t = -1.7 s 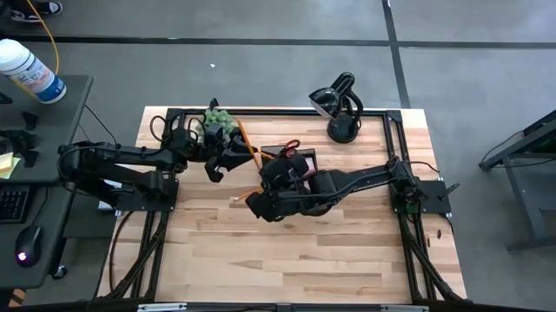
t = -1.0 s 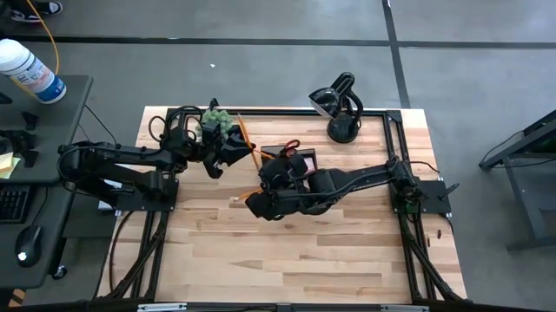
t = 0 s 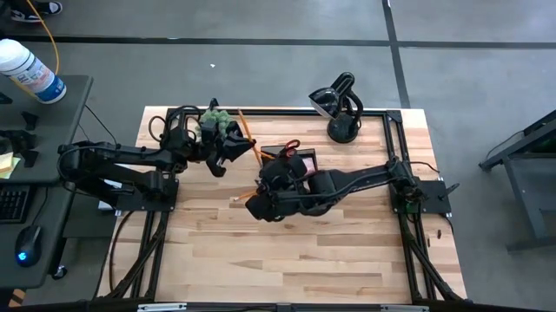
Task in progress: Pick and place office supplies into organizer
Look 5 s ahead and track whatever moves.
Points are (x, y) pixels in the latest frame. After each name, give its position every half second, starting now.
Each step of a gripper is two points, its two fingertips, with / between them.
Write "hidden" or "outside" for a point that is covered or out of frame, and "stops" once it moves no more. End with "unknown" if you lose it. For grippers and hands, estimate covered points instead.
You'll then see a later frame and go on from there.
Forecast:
orange pencil: (251, 139) (259, 142) (268, 145) (277, 149) (279, 147) (278, 147) (280, 150) stops
robot's left gripper: (255, 143)/(255, 143) (259, 143)/(259, 143) (270, 145)/(270, 145) (280, 147)/(280, 147) (281, 144)/(281, 144) (278, 147)/(278, 147) (279, 144)/(281, 150) (282, 149)/(283, 155) (258, 163)/(258, 170) (230, 170)/(230, 178) (217, 178)/(217, 185)
robot's right gripper: (257, 180)/(263, 174) (264, 174)/(275, 164) (276, 157)/(286, 148) (275, 155)/(285, 147) (276, 156)/(285, 147) (276, 155)/(285, 147) (277, 154)/(286, 147) (279, 153)/(288, 145) (278, 147)/(287, 140) (271, 153)/(279, 147) (261, 164)/(270, 158)

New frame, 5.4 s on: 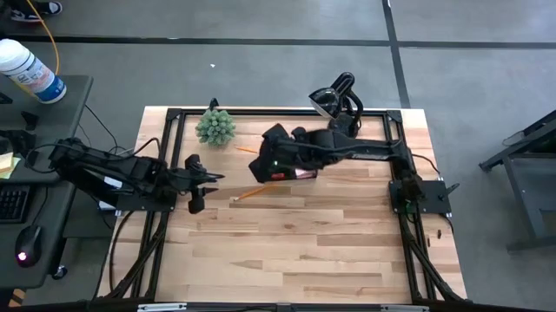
orange pencil: (256, 192) (256, 192) (256, 192) (256, 192) (256, 192) (256, 192) (257, 195) (258, 199) (259, 203) (260, 198) (263, 188)
robot's left gripper: (217, 182)/(218, 189) (222, 186)/(223, 192) (230, 192)/(231, 198) (231, 194)/(232, 200) (232, 195)/(233, 202) (233, 195)/(234, 201) (235, 197)/(237, 204) (235, 200)/(236, 202) (235, 206)/(235, 207) (238, 203)/(238, 203) (242, 196)/(242, 196)
robot's right gripper: (262, 155)/(270, 149) (278, 148)/(282, 141) (290, 144)/(292, 135) (286, 135)/(289, 127) (279, 129)/(282, 121) (279, 128)/(282, 121) (278, 128)/(282, 121) (278, 128)/(282, 121) (280, 128)/(283, 120) (304, 120)/(308, 112) (320, 132)/(325, 126)

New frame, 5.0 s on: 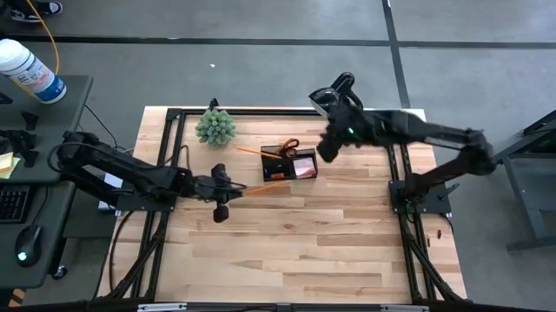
orange pencil: (263, 188) (268, 157) (263, 151) (261, 148) (261, 148) (261, 148) (261, 148) (261, 148) (262, 147) (266, 145) (269, 144)
robot's left gripper: (242, 196)/(242, 196) (245, 176)/(245, 176) (245, 169)/(245, 169) (245, 168)/(245, 168) (245, 168)/(245, 168) (245, 168)/(245, 168) (245, 168)/(245, 168) (245, 168)/(245, 168) (245, 167)/(245, 169) (245, 169)/(246, 175) (244, 170)/(246, 176)
robot's right gripper: (320, 132)/(325, 126) (301, 152)/(303, 148) (285, 150)/(286, 145) (277, 147)/(279, 140) (276, 141)/(279, 131) (277, 136)/(278, 127) (269, 139)/(270, 131) (268, 134)/(268, 134) (268, 128)/(268, 127) (271, 117)/(272, 117) (265, 133)/(265, 132)

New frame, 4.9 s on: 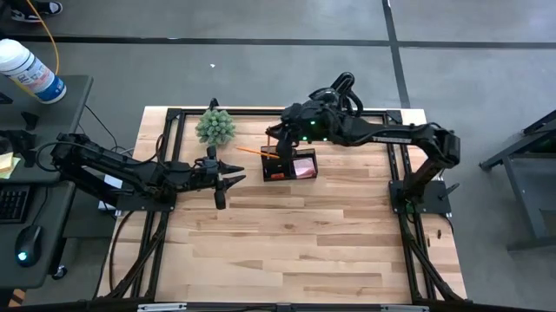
robot's left gripper: (244, 170)/(246, 176) (244, 170)/(245, 176) (244, 171)/(245, 177) (243, 169)/(245, 175) (243, 169)/(245, 175) (243, 169)/(245, 175) (243, 169)/(245, 175) (243, 170)/(245, 176) (235, 169)/(235, 170) (221, 166)/(221, 166) (210, 164)/(210, 164)
robot's right gripper: (266, 131)/(266, 130) (265, 132)/(265, 131) (261, 131)/(261, 130) (265, 130)/(265, 129) (265, 133)/(266, 133) (267, 145)/(267, 144) (265, 156)/(268, 149) (278, 149)/(281, 140) (302, 171)/(302, 170) (301, 189)/(301, 188) (299, 189)/(299, 189)

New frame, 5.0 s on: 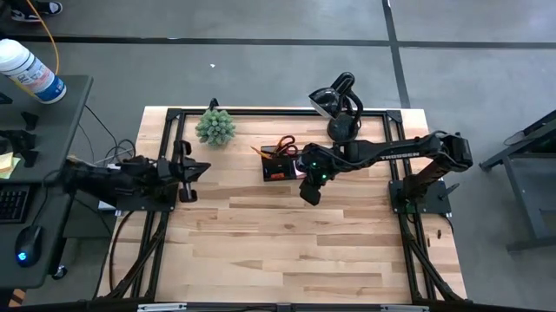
robot's right gripper: (299, 189)/(299, 189) (301, 180)/(301, 180) (323, 183)/(323, 183) (338, 170)/(338, 170) (356, 165)/(356, 165) (353, 170)/(353, 170) (348, 176)/(348, 176) stops

